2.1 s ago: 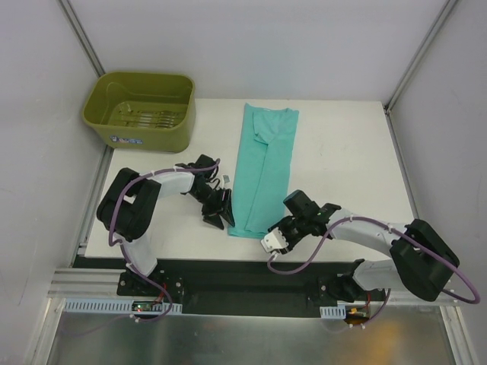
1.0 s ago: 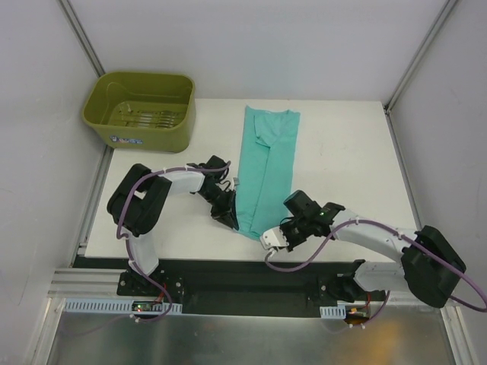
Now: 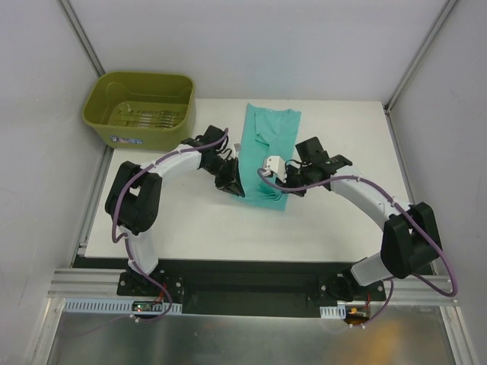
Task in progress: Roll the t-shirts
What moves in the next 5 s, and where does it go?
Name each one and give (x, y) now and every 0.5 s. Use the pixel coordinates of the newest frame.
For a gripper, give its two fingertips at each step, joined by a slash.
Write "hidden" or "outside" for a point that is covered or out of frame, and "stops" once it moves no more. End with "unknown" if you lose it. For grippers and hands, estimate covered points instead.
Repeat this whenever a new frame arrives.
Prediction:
teal t-shirt: (268, 157) (266, 157) (263, 157) (263, 157) (263, 157) (263, 157) (263, 157) (253, 168) stops
robot's left gripper: (244, 195)/(245, 195) (239, 195)/(240, 195) (235, 189)/(240, 187) (224, 181)/(237, 179) (234, 190)/(235, 190) (237, 174)/(239, 174) (229, 191)/(233, 190) (233, 215)/(242, 214) (218, 220)/(232, 216) (231, 228)/(243, 223) (235, 226)/(243, 223)
robot's right gripper: (283, 192)/(283, 192) (279, 192)/(279, 192) (273, 185)/(273, 184) (278, 176)/(283, 165) (273, 188)/(277, 182) (272, 193)/(276, 187) (269, 190)/(273, 186) (270, 193)/(274, 190) (283, 193)/(295, 190) (283, 206)/(292, 208) (280, 211)/(288, 216)

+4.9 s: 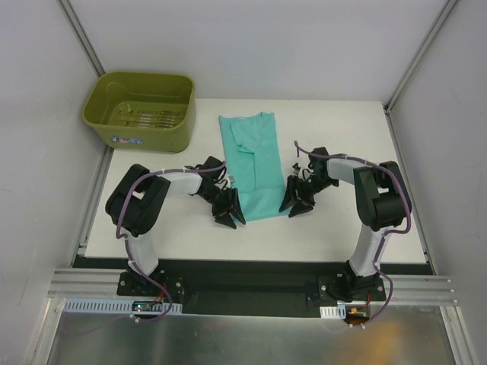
robot's left gripper: (234, 227)/(243, 223) (237, 225)/(238, 224) (237, 218)/(238, 218) (243, 209)/(244, 208) (246, 202)/(246, 202) (239, 199)/(239, 198) (218, 192)/(227, 196) (230, 189)/(234, 207) (243, 199)/(243, 216) (243, 199)/(243, 213) (238, 203)/(237, 220)
robot's right gripper: (280, 211)/(289, 215) (283, 211)/(288, 215) (288, 210)/(289, 211) (281, 224)/(288, 202) (273, 222)/(274, 197) (269, 212)/(269, 202) (270, 208)/(270, 207) (272, 209)/(272, 208) (275, 211)/(275, 211) (277, 211)/(277, 211) (270, 205)/(270, 204)

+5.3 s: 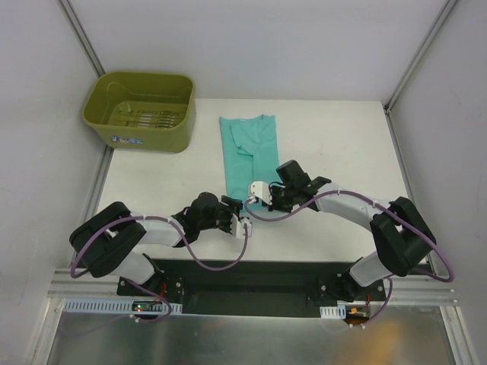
teal t-shirt: (251, 163) (251, 166) (251, 171) (251, 173) (250, 172) (249, 170) (248, 174) (248, 178) (247, 178) (246, 175) (244, 174)
robot's left gripper: (241, 200)/(240, 216) (243, 207)/(243, 208) (243, 207)/(243, 208) (242, 210)/(242, 211) (241, 210)/(241, 211) (239, 206)/(240, 207) (237, 212)/(237, 213) (234, 211)/(234, 212) (230, 208)/(230, 208) (224, 200)/(227, 201) (217, 198)/(221, 201)
robot's right gripper: (270, 207)/(270, 207) (270, 210)/(270, 209) (276, 210)/(282, 185) (289, 202)/(300, 177) (273, 237)/(274, 210) (266, 228)/(267, 205) (273, 221)/(272, 218) (272, 214)/(272, 213) (269, 210)/(269, 209) (267, 205)/(267, 205) (264, 202)/(264, 202)

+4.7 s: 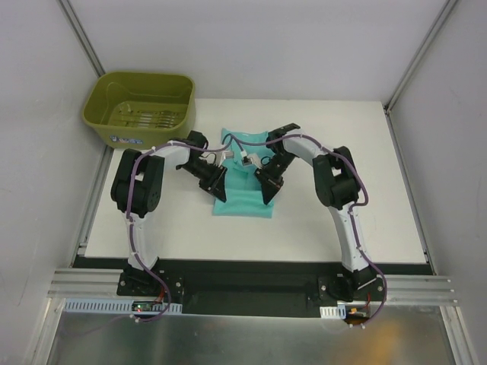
robot's left gripper: (223, 198)/(226, 200) (206, 197)/(212, 202) (211, 200)/(215, 216) (226, 203)/(224, 218) (226, 203)/(226, 204) (226, 204)/(226, 205) (227, 202)/(227, 203) (228, 204)/(228, 204) (226, 201)/(226, 202) (217, 178)/(221, 184) (221, 197)/(222, 207)
robot's right gripper: (266, 204)/(266, 203) (262, 203)/(262, 202) (262, 203)/(263, 202) (263, 202)/(263, 202) (263, 203)/(265, 201) (277, 196)/(282, 171) (261, 212)/(259, 186) (258, 219)/(254, 194) (257, 210)/(256, 198) (256, 200)/(256, 198) (254, 204)/(254, 204)

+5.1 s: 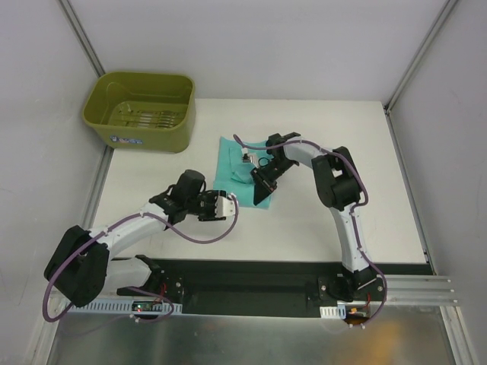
teal t-shirt: (245, 173) (248, 177) (254, 175) (253, 173) (251, 183) (249, 183) (248, 181) (245, 182) (243, 185) (245, 184) (248, 180)
robot's left gripper: (222, 202)/(222, 212) (226, 199)/(225, 210) (231, 196)/(229, 205) (233, 197)/(232, 198) (237, 202)/(237, 203) (237, 200)/(237, 201) (239, 199)/(239, 200) (235, 200)/(235, 202) (230, 200)/(232, 206) (221, 183)/(225, 187) (225, 188)/(228, 201)
robot's right gripper: (255, 204)/(255, 204) (255, 209)/(255, 208) (256, 207)/(257, 207) (256, 199)/(262, 201) (303, 181)/(317, 167) (278, 225)/(278, 199) (265, 217)/(263, 192) (259, 200)/(258, 196) (256, 199)/(256, 196) (259, 202)/(259, 199) (260, 192)/(260, 191)

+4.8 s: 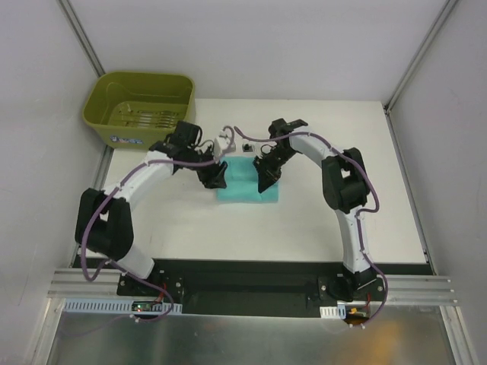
teal t-shirt: (247, 180) (250, 180) (253, 180) (257, 180) (260, 184) (261, 185) (262, 185) (265, 183) (261, 186) (257, 190) (252, 186)
robot's left gripper: (222, 175)/(227, 186) (229, 192)/(228, 207) (235, 191)/(232, 205) (239, 184)/(235, 197) (216, 143)/(223, 151) (238, 193)/(238, 210) (243, 191)/(239, 206) (243, 195)/(242, 198) (244, 198)/(244, 199) (245, 204)/(245, 205) (243, 199)/(243, 200)
robot's right gripper: (259, 192)/(260, 191) (259, 195)/(260, 194) (260, 194)/(260, 194) (262, 190)/(263, 191) (266, 199)/(267, 200) (269, 200)/(269, 201) (269, 199)/(269, 200) (271, 197)/(271, 198) (284, 176)/(287, 180) (289, 186)/(296, 162) (279, 222)/(276, 196)

